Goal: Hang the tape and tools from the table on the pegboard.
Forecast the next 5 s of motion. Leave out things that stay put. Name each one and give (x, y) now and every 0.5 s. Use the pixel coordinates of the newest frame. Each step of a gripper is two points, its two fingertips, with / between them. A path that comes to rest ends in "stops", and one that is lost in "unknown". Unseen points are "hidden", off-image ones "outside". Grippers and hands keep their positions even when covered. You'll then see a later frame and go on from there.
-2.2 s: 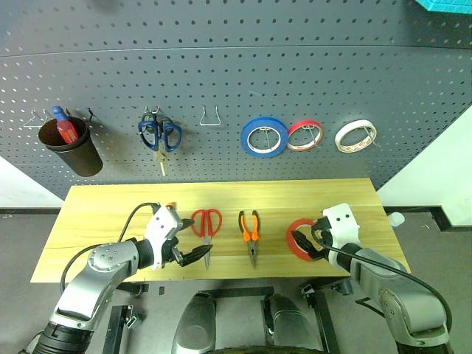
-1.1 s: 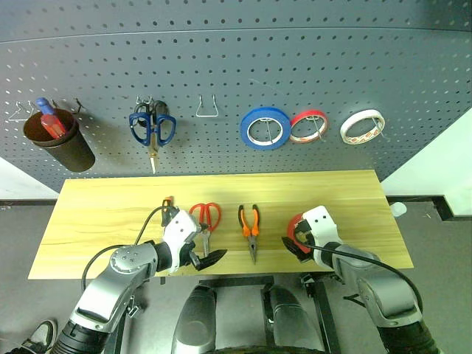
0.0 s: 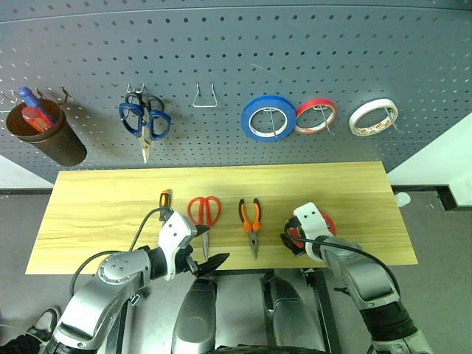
large red tape roll: (312, 230) (310, 225) (308, 212) (312, 189) (319, 158) (324, 135) (319, 143) (311, 146) (304, 139) (300, 136) (303, 135)
left gripper: (211, 228)/(230, 254) (210, 226)/(229, 252) (209, 218)/(229, 244) (210, 204)/(230, 229) (214, 195)/(234, 222) (217, 188)/(237, 216) (215, 188)/(236, 216) (214, 188)/(235, 216) stops
right gripper: (280, 235)/(303, 222) (286, 226)/(297, 220) (286, 217)/(298, 212) (290, 201)/(303, 196) (293, 171)/(308, 166) (295, 148)/(310, 142) (291, 155)/(306, 150) (285, 157)/(298, 152) (278, 151)/(290, 146) (275, 148)/(286, 144) (268, 172)/(294, 165)

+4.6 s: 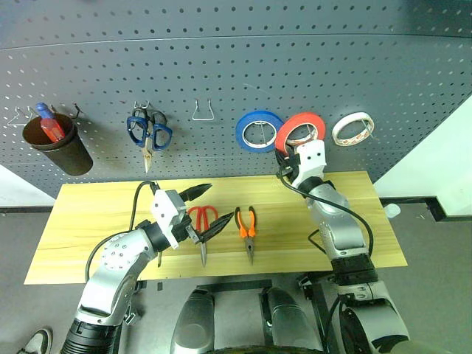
large red tape roll: (301, 136) (304, 135) (305, 133) (305, 130) (305, 126) (305, 123) (304, 121) (304, 120) (305, 118) (306, 115) (307, 113)
orange and black pliers: (246, 232) (248, 232) (247, 231) (247, 230) (245, 228) (244, 227) (244, 227) (243, 226) (243, 225) stops
red-handled scissors: (202, 229) (203, 229) (202, 228) (201, 227) (199, 225) (198, 224) (196, 224) (196, 223) stops
left gripper: (212, 184)/(235, 212) (211, 186)/(233, 214) (200, 202)/(223, 228) (187, 222)/(210, 244) (182, 230)/(205, 252) (182, 233)/(206, 255) (183, 235)/(206, 258) (182, 238)/(206, 260) (181, 241)/(205, 262) (183, 239)/(208, 262) (184, 239)/(209, 263)
right gripper: (275, 149)/(288, 145) (266, 178)/(295, 170) (250, 200)/(285, 190) (231, 220)/(270, 207) (223, 223)/(262, 211) (223, 220)/(261, 209) (222, 216)/(260, 207) (222, 221)/(259, 211) (223, 225)/(258, 214) stops

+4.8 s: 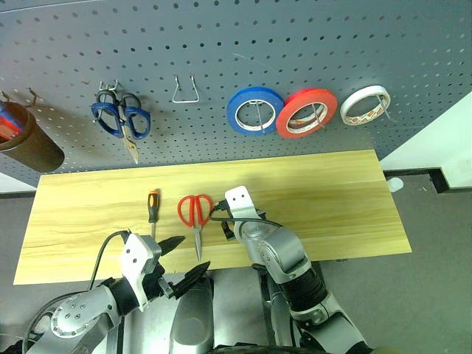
large red tape roll: (307, 114) (308, 112) (309, 110) (311, 109) (310, 113) (305, 124) (303, 128) stops
orange and black pliers: (243, 223) (241, 222) (239, 223) (234, 231) (236, 219) (240, 179) (225, 135) (201, 86) (181, 46) (184, 47) (188, 48)
left gripper: (186, 237)/(210, 261) (181, 242)/(208, 267) (176, 243)/(204, 268) (165, 225)/(196, 248) (152, 213)/(186, 233) (147, 213)/(181, 232) (148, 211)/(182, 229) (150, 208)/(184, 226) (152, 206)/(186, 223) (149, 204)/(184, 221) (145, 202)/(182, 219)
right gripper: (223, 223)/(258, 212) (227, 222)/(252, 215) (229, 223)/(245, 218) (226, 229)/(241, 225) (226, 220)/(243, 215) (225, 180)/(250, 172) (207, 139)/(237, 128) (181, 91)/(214, 79) (159, 53)/(195, 39) (165, 52)/(199, 39) (170, 51)/(202, 40)

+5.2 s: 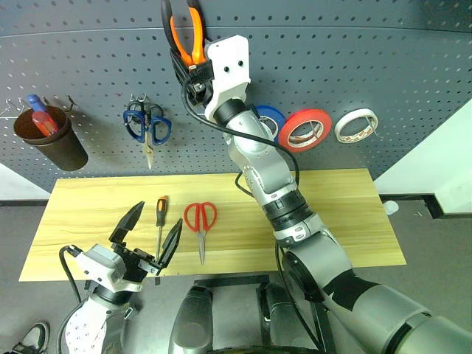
orange and black pliers: (189, 47) (190, 49) (185, 65) (181, 77) (185, 89) (192, 93) (198, 96) stops
left gripper: (144, 201)/(181, 218) (143, 198)/(181, 215) (143, 199)/(181, 216) (142, 200)/(181, 216) (143, 197)/(181, 214) (144, 195)/(182, 213) (147, 193)/(184, 212) (150, 192)/(187, 211) (153, 190)/(188, 210) (149, 192)/(184, 211) (143, 204)/(175, 214)
right gripper: (170, 49)/(203, 38) (171, 50)/(204, 40) (169, 68)/(200, 57) (166, 80)/(197, 69) (157, 87)/(199, 71) (150, 84)/(195, 68) (168, 108)/(209, 92) (173, 115)/(212, 99) (161, 108)/(206, 88) (203, 162)/(238, 136) (217, 190)/(246, 163)

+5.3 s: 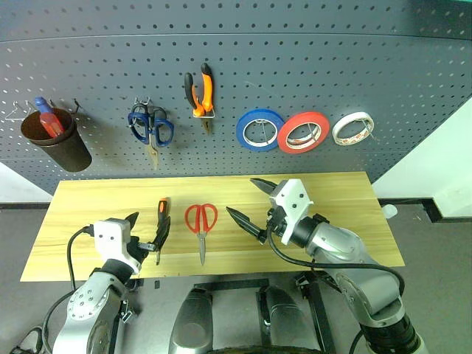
red-handled scissors: (201, 228) (201, 228) (201, 228) (203, 228) (203, 228) (204, 228) (205, 228) (205, 228) (206, 227) (212, 220) (219, 212)
left gripper: (139, 212)/(170, 216) (149, 231)/(186, 232) (157, 232)/(193, 232) (167, 233)/(200, 234) (175, 233)/(206, 235) (184, 233)/(212, 236) (191, 233)/(215, 235) (194, 234)/(214, 235) (201, 235)/(207, 236) (206, 228)/(212, 229) (211, 221)/(217, 223)

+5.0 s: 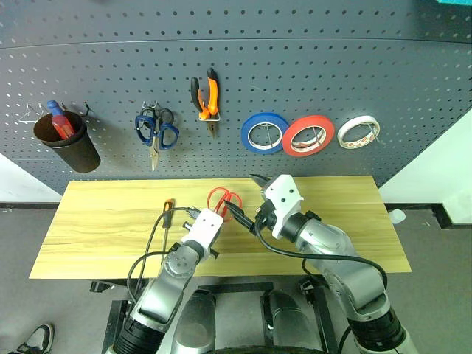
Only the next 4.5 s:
large red tape roll: (308, 136) (308, 140) (308, 145) (308, 150) stops
orange and black pliers: (206, 103) (209, 107) (212, 112) (216, 117) stops
red-handled scissors: (219, 212) (212, 190) (199, 170) (175, 156) (170, 159) (168, 156) (165, 155) (168, 153) (171, 152) (171, 150)
left gripper: (211, 221)/(217, 223) (202, 197)/(211, 201) (188, 176)/(200, 180) (164, 164)/(178, 167) (161, 167)/(175, 170) (158, 164)/(171, 167) (156, 163)/(168, 166) (159, 160)/(171, 164) (163, 158)/(174, 162) (159, 163)/(181, 170)
right gripper: (224, 201)/(250, 175) (231, 192)/(257, 166) (240, 187)/(266, 162) (246, 203)/(271, 176) (248, 190)/(275, 163) stops

